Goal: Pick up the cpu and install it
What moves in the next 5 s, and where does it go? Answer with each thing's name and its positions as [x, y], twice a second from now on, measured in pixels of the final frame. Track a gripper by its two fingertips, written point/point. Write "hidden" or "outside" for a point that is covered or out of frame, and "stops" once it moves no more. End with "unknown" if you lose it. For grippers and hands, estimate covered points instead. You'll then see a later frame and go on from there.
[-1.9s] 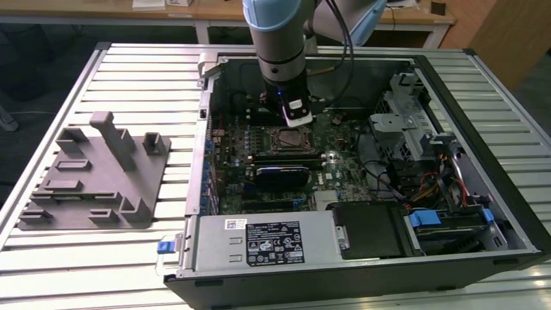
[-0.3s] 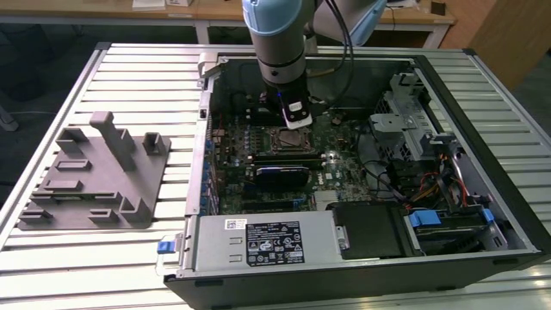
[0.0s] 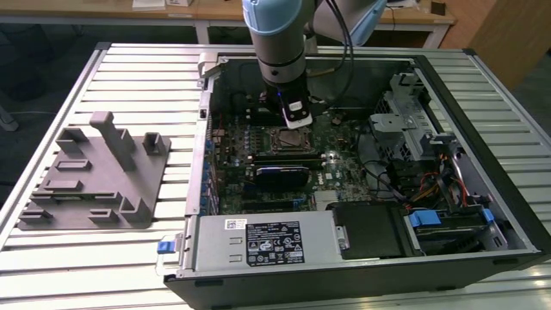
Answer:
gripper: [293, 123]/[293, 123] [293, 121]/[293, 121] [294, 118]/[293, 118] [294, 114]/[294, 114] [295, 111]/[294, 111] [295, 110]/[295, 110] [295, 110]/[295, 110] [295, 113]/[295, 113] [295, 117]/[294, 117] [294, 122]/[294, 122] [293, 124]/[293, 124]

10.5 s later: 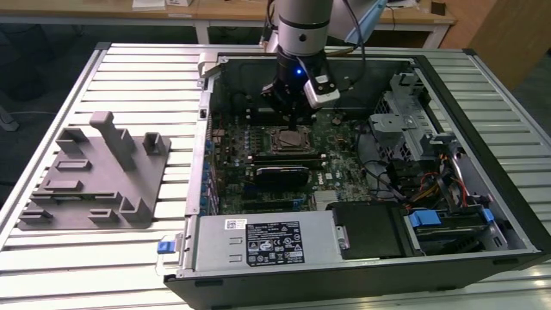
gripper: [292, 128]/[292, 128] [292, 127]/[292, 127] [292, 128]/[292, 128] [292, 129]/[292, 129] [293, 131]/[292, 131] [293, 134]/[293, 133] [293, 136]/[293, 136] [294, 138]/[294, 138] [295, 140]/[295, 140] stops

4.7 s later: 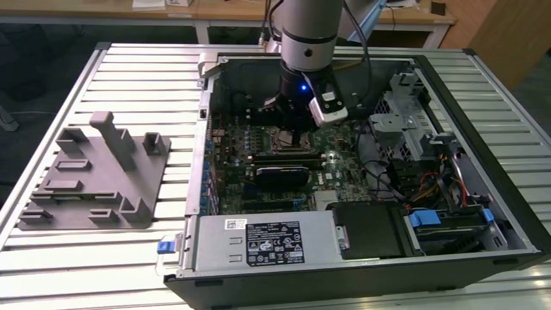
gripper: [295, 143]/[295, 143] [294, 145]/[294, 145] [293, 144]/[293, 144] [292, 144]/[291, 144] [290, 146]/[289, 146] [287, 147]/[287, 147] [284, 149]/[284, 149] [281, 150]/[281, 150] [279, 152]/[279, 152] [278, 153]/[277, 153] [275, 152]/[275, 152]

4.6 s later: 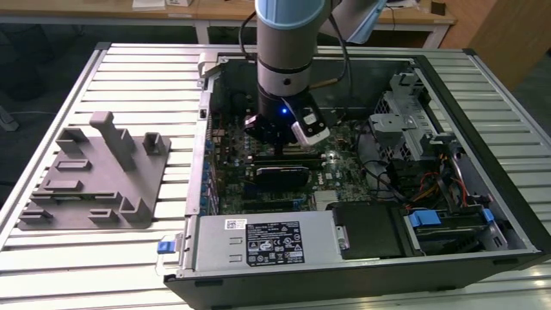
gripper: [277, 153]/[277, 153] [274, 152]/[274, 152] [272, 151]/[272, 151] [271, 150]/[271, 150] [271, 150]/[270, 150] [271, 150]/[270, 150] [270, 150]/[270, 150] [270, 150]/[270, 150] [271, 146]/[270, 146] [271, 139]/[271, 139] [271, 133]/[271, 133]

